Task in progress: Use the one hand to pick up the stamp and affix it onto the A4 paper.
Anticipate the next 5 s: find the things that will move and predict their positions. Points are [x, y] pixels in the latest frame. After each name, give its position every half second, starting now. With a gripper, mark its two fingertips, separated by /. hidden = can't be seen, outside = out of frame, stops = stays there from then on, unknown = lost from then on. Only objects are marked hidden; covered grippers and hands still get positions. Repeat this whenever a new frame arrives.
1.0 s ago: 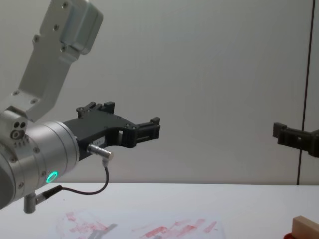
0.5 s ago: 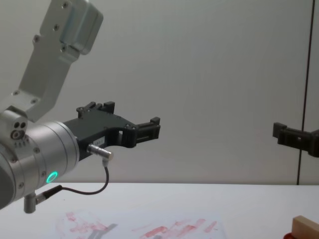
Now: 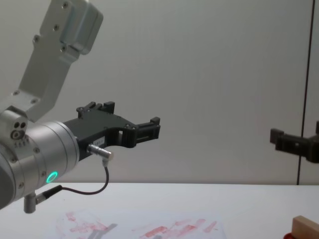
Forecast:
wooden block stamp: [310, 232] [310, 232] [310, 232] [310, 232] [310, 232] [310, 231] [302, 219] [270, 195] [238, 199] [222, 221] [215, 237]
right gripper: [274, 136]/[318, 127] [283, 168]/[318, 157] [290, 199]/[318, 186] [293, 218]/[318, 205] [296, 224]/[317, 215] [299, 227]/[315, 221] [292, 215]/[305, 211] [262, 192]/[276, 187] [230, 196]/[243, 191] [214, 219]/[227, 213] [206, 235]/[219, 229]

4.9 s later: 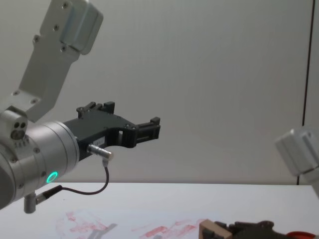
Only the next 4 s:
wooden block stamp: [215, 237] [213, 238] [213, 237] [227, 227] [258, 225] [288, 223] [313, 225] [314, 232] [315, 232]
right gripper: [206, 235]/[219, 228] [204, 237]/[217, 234] [204, 236]/[217, 235] [219, 225]/[231, 219] [249, 223]/[262, 217] [279, 221]/[292, 216] [304, 221]/[317, 216] [297, 227]/[318, 216] [289, 215]/[318, 202]

